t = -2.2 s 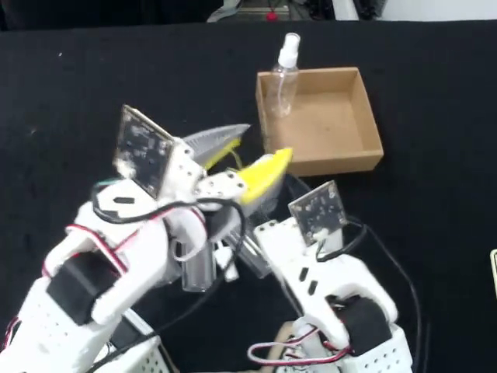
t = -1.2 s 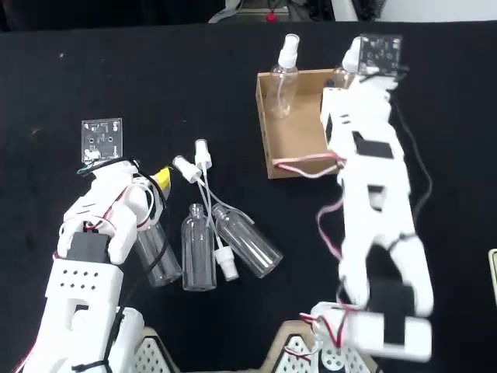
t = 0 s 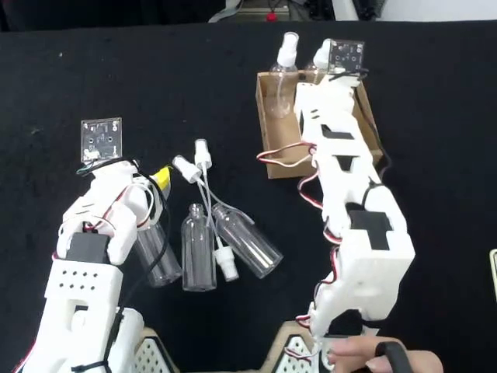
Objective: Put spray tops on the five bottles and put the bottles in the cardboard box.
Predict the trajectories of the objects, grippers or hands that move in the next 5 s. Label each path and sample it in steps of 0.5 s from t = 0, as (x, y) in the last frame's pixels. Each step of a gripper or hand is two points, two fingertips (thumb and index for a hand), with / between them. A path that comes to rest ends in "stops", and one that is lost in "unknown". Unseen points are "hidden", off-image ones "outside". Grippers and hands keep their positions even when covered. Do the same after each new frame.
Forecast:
clear plastic bottle: (248, 241) (248, 241) (248, 241) (248, 241) (248, 241) (247, 241) (244, 242) (247, 250) (241, 228) (235, 214) (228, 201)
left gripper: (138, 169)/(169, 168) (138, 169)/(169, 168) (138, 169)/(169, 168) (138, 169)/(169, 168) (135, 168)/(166, 167) (114, 167)/(144, 164) (80, 174)/(105, 160) stops
right gripper: (304, 79)/(333, 79) (303, 80)/(334, 80) (303, 80)/(341, 82) (303, 82)/(364, 92) (306, 93)/(370, 100) (282, 143)/(339, 133) (217, 222)/(251, 204) (224, 238)/(255, 224) (221, 219)/(248, 207) (217, 208)/(243, 196) (212, 197)/(238, 186)

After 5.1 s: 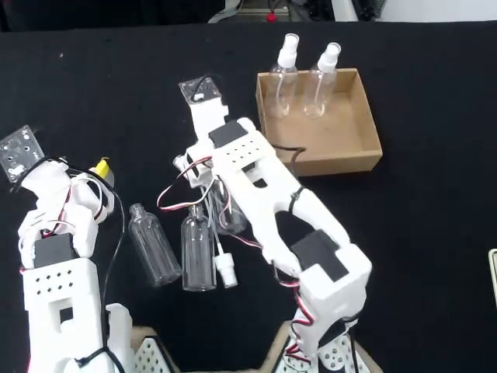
clear plastic bottle: (227, 198) (231, 186) (303, 166) (433, 145) (471, 137) (466, 147) (456, 159) (453, 166) (451, 173) (450, 177) (450, 177)
right gripper: (211, 194)/(237, 184) (213, 181)/(241, 171) (288, 156)/(318, 153) (424, 129)/(453, 140) (459, 124)/(487, 141) (450, 130)/(480, 150) (440, 142)/(471, 161) (437, 148)/(469, 167) (432, 157)/(478, 186) (433, 154)/(490, 190) (435, 148)/(493, 181)

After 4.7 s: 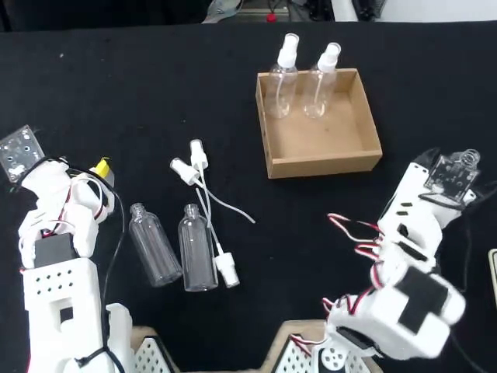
clear plastic bottle: (450, 177) (450, 177) (453, 168) (467, 156) (365, 165) (332, 179) (332, 185) (332, 186) (289, 188) (263, 189) (245, 189)
white spray top with tube: (202, 186) (202, 186) (202, 186) (202, 186) (202, 186) (202, 186) (202, 186) (186, 189) (134, 139) (155, 116) (195, 102)
left gripper: (80, 174)/(105, 159) (80, 174)/(105, 159) (80, 174)/(105, 159) (80, 174)/(105, 159) (100, 167)/(131, 153) (148, 173)/(177, 156) (159, 180)/(187, 158) (163, 177)/(182, 164) (114, 113)/(130, 101) (137, 83)/(160, 76) (182, 64)/(213, 65)
right gripper: (436, 149)/(494, 185) (435, 147)/(492, 179) (439, 142)/(477, 164) (452, 136)/(485, 155) (346, 154)/(383, 156) (313, 174)/(352, 170) (312, 179)/(352, 175) (312, 180)/(352, 176) (266, 183)/(305, 168) (239, 187)/(279, 167) (220, 190)/(260, 168)

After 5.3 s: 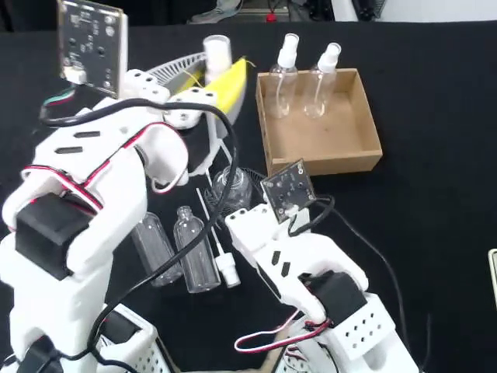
white spray top with tube: (220, 93) (228, 101) (230, 93) (238, 117) (240, 126) (230, 144) (216, 152) (226, 160) (230, 163) (228, 163) (233, 171)
left gripper: (210, 53)/(245, 58) (222, 68)/(252, 76) (223, 57)/(256, 66) (235, 83)/(266, 99) (238, 94)/(269, 109) (223, 113)/(253, 126) (204, 122)/(234, 131) (216, 135)/(246, 144) (220, 141)/(250, 150) (215, 138)/(246, 147) (205, 134)/(242, 146)

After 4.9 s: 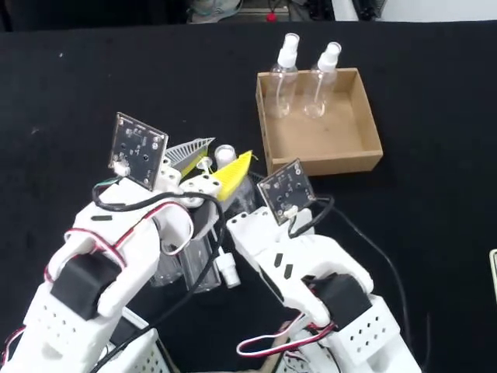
clear plastic bottle: (237, 195) (243, 192) (310, 135) (350, 99) (353, 93) (355, 88) (353, 87) (354, 79) (351, 87) (354, 88) (356, 88)
white spray top with tube: (231, 171) (240, 170) (312, 111) (357, 74) (359, 70) (362, 65) (360, 67) (363, 59) (358, 68) (362, 68) (366, 68)
left gripper: (215, 138)/(252, 151) (163, 119)/(203, 125) (130, 149)/(168, 147) (111, 167)/(146, 161) stops
right gripper: (214, 197)/(250, 173) (220, 193)/(259, 173) (287, 124)/(327, 120) (329, 82)/(369, 88) (334, 81)/(370, 87) (340, 80)/(371, 86) (339, 80)/(369, 86) (339, 73)/(370, 80) (337, 75)/(367, 84) (338, 76)/(369, 85) (340, 77)/(371, 86)
human hand: outside outside outside outside outside (393, 364)/(393, 333) (389, 362)/(388, 333) (385, 364)/(389, 329) (382, 360)/(386, 328) (382, 362)/(382, 334) (383, 363)/(378, 341)

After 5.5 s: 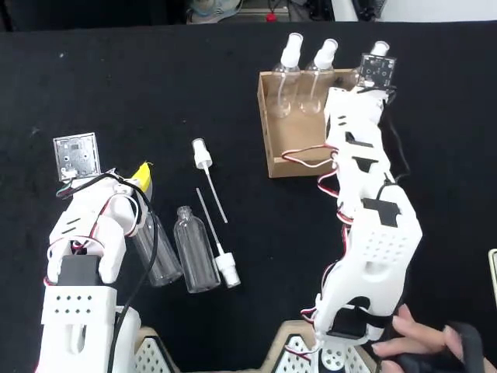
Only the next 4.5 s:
clear plastic bottle: (359, 89) (361, 90) (358, 89) (354, 91) (351, 94) stops
white spray top with tube: (370, 68) (373, 70) (369, 69) (363, 73) (358, 75) stops
right gripper: (341, 78)/(374, 87) (343, 78)/(376, 87) (342, 77)/(375, 87) (338, 79)/(372, 89) (335, 85)/(373, 96) (333, 92)/(375, 105) (335, 104)/(378, 115) (339, 120)/(380, 126) (340, 128)/(378, 133) (341, 129)/(379, 134)
human hand: (383, 365)/(374, 347) (384, 371)/(392, 348) (379, 370)/(399, 332) (377, 371)/(391, 336) (382, 371)/(394, 340) (387, 371)/(389, 354) outside outside outside outside

